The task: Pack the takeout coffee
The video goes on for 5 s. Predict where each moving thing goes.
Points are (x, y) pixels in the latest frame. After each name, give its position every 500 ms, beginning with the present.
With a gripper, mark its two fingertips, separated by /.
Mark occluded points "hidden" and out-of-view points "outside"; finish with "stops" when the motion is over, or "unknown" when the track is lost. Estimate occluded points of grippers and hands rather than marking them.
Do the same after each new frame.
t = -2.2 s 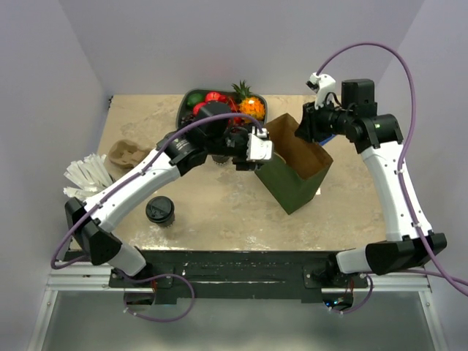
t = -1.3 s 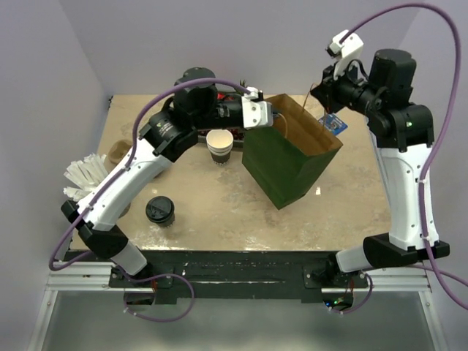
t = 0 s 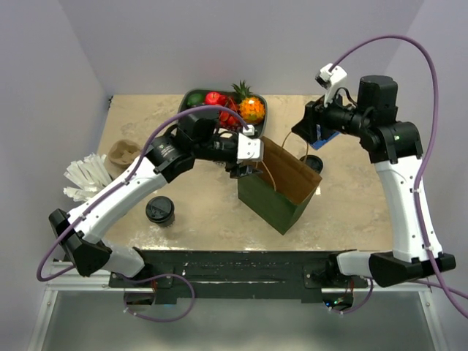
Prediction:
green paper bag: (279, 186) (280, 184) (280, 167) (284, 147) (288, 158) (289, 164) (288, 166) (289, 142) (292, 113) (283, 140) (271, 156)
robot's left gripper: (265, 148)/(264, 171) (269, 158)/(268, 168) (275, 139)/(275, 139) (279, 115)/(279, 115) (267, 141)/(267, 174) (270, 125)/(274, 160) (288, 138)/(289, 148) (289, 120)/(289, 120) (283, 97)/(283, 97) (267, 108)/(274, 144) (246, 133)/(252, 167)
robot's right gripper: (293, 128)/(306, 118) (294, 138)/(304, 131) (304, 97)/(304, 97) (306, 81)/(306, 80) (288, 116)/(307, 104) (294, 112)/(316, 97) (298, 119)/(311, 110) (309, 76)/(309, 76) (320, 38)/(321, 37) (293, 89)/(313, 75) (289, 115)/(312, 97)

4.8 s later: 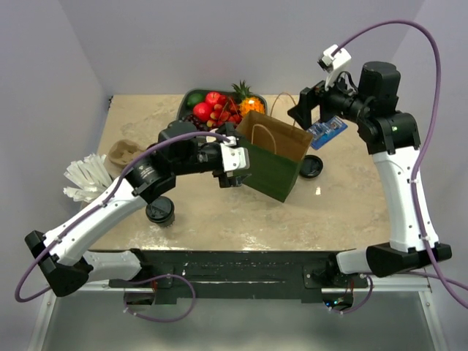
green paper bag: (271, 156) (271, 156) (271, 156) (271, 156) (270, 156) (261, 175) (264, 192) (268, 191) (268, 181) (265, 196) (262, 204)
brown pulp cup carrier: hidden hidden hidden hidden hidden (257, 186) (263, 196) (267, 196) (267, 186) (261, 191) (262, 192)
robot's left gripper: (246, 138)/(251, 172) (257, 126)/(263, 158) (264, 131)/(266, 161) (257, 134)/(259, 165) (218, 104)/(230, 133) (186, 83)/(206, 110) (190, 92)/(209, 117) (192, 94)/(211, 119) (199, 102)/(215, 127) (216, 146)/(224, 171) (215, 152)/(222, 178)
robot's right gripper: (289, 111)/(313, 94) (282, 118)/(301, 103) (281, 123)/(298, 108) (285, 130)/(291, 124) (285, 130)/(286, 130) (271, 153)/(271, 153) (273, 174)/(273, 174) (280, 162)/(280, 162) (274, 162)/(274, 162) (269, 184)/(269, 183) (271, 197)/(271, 197)

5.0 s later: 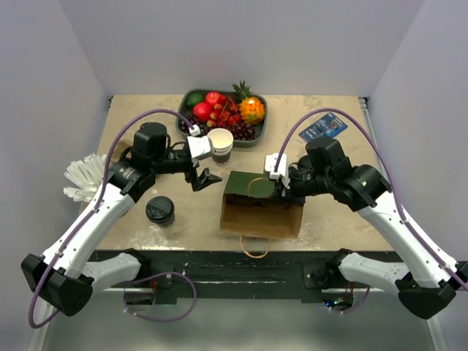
green paper bag: (262, 205) (263, 198) (263, 191) (264, 186) stops
robot's left gripper: (215, 152)/(222, 178) (203, 148)/(213, 173) (172, 176)/(180, 201) (149, 189)/(168, 206) (149, 192)/(168, 206) (148, 199)/(167, 213) (150, 201)/(168, 214) (151, 202)/(168, 214) (151, 201)/(169, 215) (153, 198)/(169, 214) (154, 198)/(168, 214)
robot's right gripper: (271, 197)/(271, 197) (272, 192)/(272, 191) (278, 168)/(278, 167) (279, 166)/(279, 166) (279, 165)/(280, 164) stops

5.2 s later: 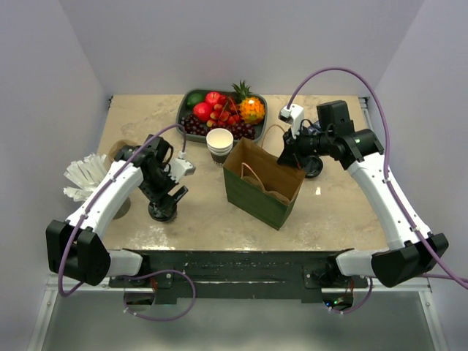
green paper bag: (263, 184) (268, 173) (279, 168) (280, 182) (279, 184) (280, 186) (285, 175) (286, 174) (292, 173) (295, 186) (293, 187)
black lidded coffee cup: (162, 209) (177, 195) (191, 185) (214, 133) (253, 143) (263, 154) (267, 156) (278, 158) (278, 164) (283, 175) (282, 173)
brown pulp cup carrier: (263, 196) (271, 183) (283, 176) (284, 191) (283, 192) (284, 192) (290, 184) (289, 183) (294, 180) (297, 189) (294, 190)
robot's left gripper: (154, 198)/(169, 214) (165, 182)/(178, 200) (177, 178)/(186, 198) (191, 117)/(202, 145) (234, 128)/(237, 158) (245, 138)/(246, 167) (251, 141)/(254, 166) (264, 142)/(272, 163) (260, 151)/(273, 168) (262, 164)/(275, 183) (265, 159)/(279, 178)
robot's right gripper: (278, 161)/(278, 161) (283, 149)/(283, 149) (293, 147)/(294, 147) (293, 163)/(293, 163) (293, 162)/(294, 161) (295, 160)/(295, 160) (300, 154)/(300, 154) (302, 151)/(302, 151) (307, 150)/(307, 150) (303, 166)/(303, 166) (301, 172)/(301, 172)

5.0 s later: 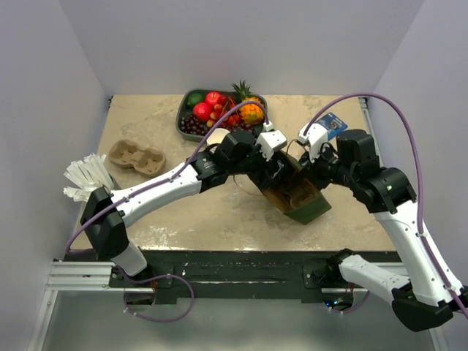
robot's left gripper: (265, 159)/(279, 179) (261, 168)/(275, 187) (268, 163)/(281, 182) (263, 163)/(274, 185) (274, 166)/(270, 192) (288, 170)/(272, 192) (284, 171)/(267, 191) (284, 172)/(266, 190) (283, 172)/(266, 190) (285, 173)/(269, 192) (288, 179)/(272, 197)
robot's right gripper: (301, 172)/(302, 171) (302, 163)/(302, 163) (302, 164)/(302, 164) (303, 169)/(303, 168) (297, 173)/(297, 173) (295, 173)/(296, 173) (294, 175)/(294, 174) (294, 183)/(294, 183) (296, 183)/(296, 182) (299, 181)/(303, 175) (293, 171)/(293, 171)

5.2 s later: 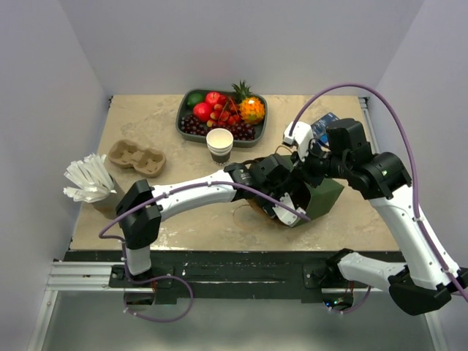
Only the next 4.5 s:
robot's left gripper: (289, 179)/(273, 196) (293, 174)/(279, 193) (291, 176)/(278, 197) (293, 174)/(282, 196) (296, 163)/(285, 185) (293, 173)/(280, 193) (289, 169)/(275, 188) (291, 166)/(277, 186) (288, 164)/(273, 183) (288, 165)/(274, 183)
robot's right gripper: (292, 173)/(292, 172) (291, 176)/(291, 175) (293, 182)/(294, 181) (290, 176)/(302, 154) (292, 163)/(307, 140) (306, 127)/(332, 104) (308, 146)/(330, 128) (318, 143)/(340, 127) (313, 159)/(333, 143) (312, 161)/(330, 145)

